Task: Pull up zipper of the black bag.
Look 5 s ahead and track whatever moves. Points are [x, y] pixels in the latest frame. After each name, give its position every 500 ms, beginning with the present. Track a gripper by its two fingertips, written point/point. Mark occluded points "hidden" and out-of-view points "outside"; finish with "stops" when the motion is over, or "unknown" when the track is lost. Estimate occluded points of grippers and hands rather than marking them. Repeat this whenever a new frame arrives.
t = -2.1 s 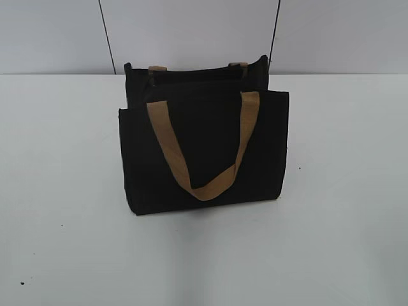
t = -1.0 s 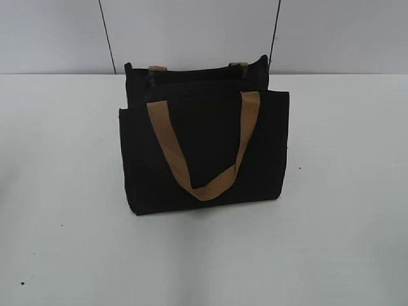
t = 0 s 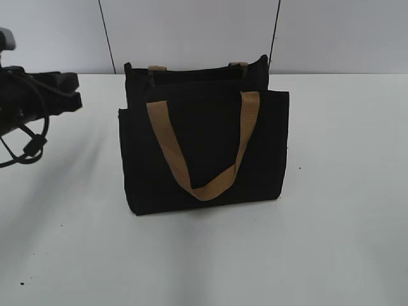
metal zipper pull with ring: hidden hidden hidden hidden hidden hidden hidden [119, 80] [125, 75] [128, 72] [130, 69]
robot's left gripper: [60, 76]/[75, 77] [89, 124]/[101, 128] [103, 143]/[117, 151] [120, 141]/[135, 151] [133, 139]/[146, 150] [140, 139]/[148, 145] [138, 131]/[138, 131] [100, 66]/[100, 66] [88, 57]/[88, 58] [97, 44]/[97, 44] [102, 44]/[102, 44]
robot's right gripper: outside outside outside outside outside outside outside outside outside [351, 131]/[381, 109] [192, 72]/[221, 54]

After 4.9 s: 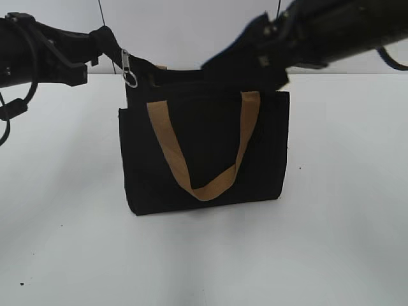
metal zipper pull with ring: [129, 69] [133, 69] [135, 64] [135, 62] [136, 62] [138, 60] [138, 59] [142, 56] [143, 54] [143, 54] [140, 52]
robot's left gripper: [100, 45]/[100, 45] [114, 38]/[114, 38] [116, 25]/[116, 25] [116, 24]/[116, 24] [115, 25]/[116, 25] [108, 38]/[108, 38] [97, 56]/[98, 56] [98, 57]/[98, 57] [97, 60]/[97, 61] [95, 63]/[96, 63] [98, 59]/[98, 59]
robot's right gripper: [210, 82]/[238, 64] [155, 94]/[185, 79] [136, 88]/[157, 76] [131, 82]/[146, 73] [141, 75]/[144, 74] [144, 71]/[144, 70] [153, 61]/[153, 61] [154, 57]/[155, 57] [158, 55]/[158, 55] [158, 54]/[159, 54] [157, 51]/[158, 51]

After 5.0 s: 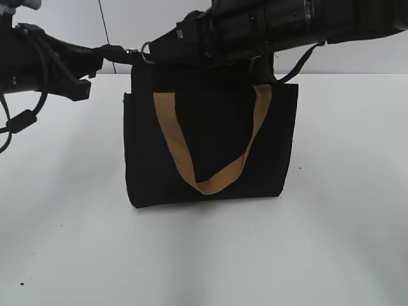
metal zipper pull with ring: [140, 52] [143, 58] [140, 63] [139, 65] [139, 65] [141, 64] [145, 63] [145, 66] [145, 68] [148, 67] [184, 63]
robot's left gripper: [98, 58]/[98, 58] [118, 31]/[118, 31] [121, 29]/[121, 29] [121, 30]/[121, 30] [121, 30]/[121, 30] [121, 30]/[121, 30] [121, 30]/[121, 30] [122, 31]/[122, 31] [120, 34]/[120, 34] [101, 54]/[101, 54] [81, 67]/[81, 67]
robot's right gripper: [156, 53]/[156, 53] [153, 61]/[154, 61] [151, 69]/[155, 68] [134, 82]/[141, 80] [137, 132]/[146, 122] [129, 108]/[147, 96] [135, 95]/[154, 84] [147, 86]/[154, 82] [150, 84]/[152, 83] [160, 75]/[160, 75] [181, 77]/[181, 77]

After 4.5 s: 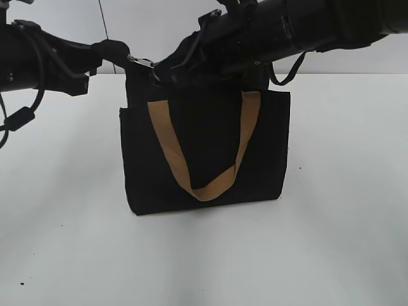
metal zipper pull with ring: [149, 67] [185, 63] [221, 60] [251, 62] [251, 82] stops
robot's left gripper: [100, 55]/[100, 55] [81, 67]/[81, 68] [71, 68]/[71, 68] [73, 65]/[73, 65] [68, 74]/[95, 78] [20, 100]/[59, 104] outside outside stops
robot's right gripper: [160, 76]/[160, 76] [182, 77]/[182, 77] [244, 51]/[244, 51] [263, 55]/[263, 55] [243, 44]/[268, 37] [272, 80]/[300, 79] [365, 64]/[395, 57] outside outside stops

